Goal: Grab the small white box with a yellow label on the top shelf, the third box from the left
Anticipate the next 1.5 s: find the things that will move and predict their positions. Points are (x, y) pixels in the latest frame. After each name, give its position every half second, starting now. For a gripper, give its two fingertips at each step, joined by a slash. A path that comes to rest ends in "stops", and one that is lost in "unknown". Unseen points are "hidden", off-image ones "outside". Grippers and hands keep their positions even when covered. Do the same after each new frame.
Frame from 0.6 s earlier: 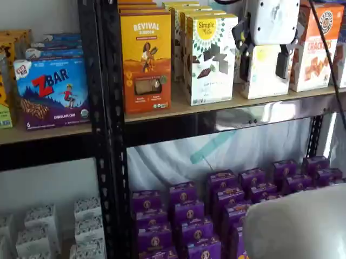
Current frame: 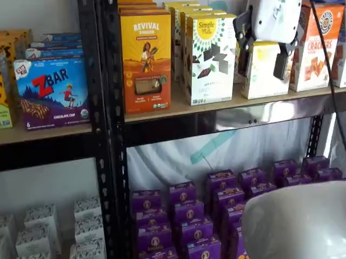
robot gripper: (242, 76)/(279, 79) (245, 77)/(281, 75) (249, 71)/(282, 68) (257, 63)/(288, 58)

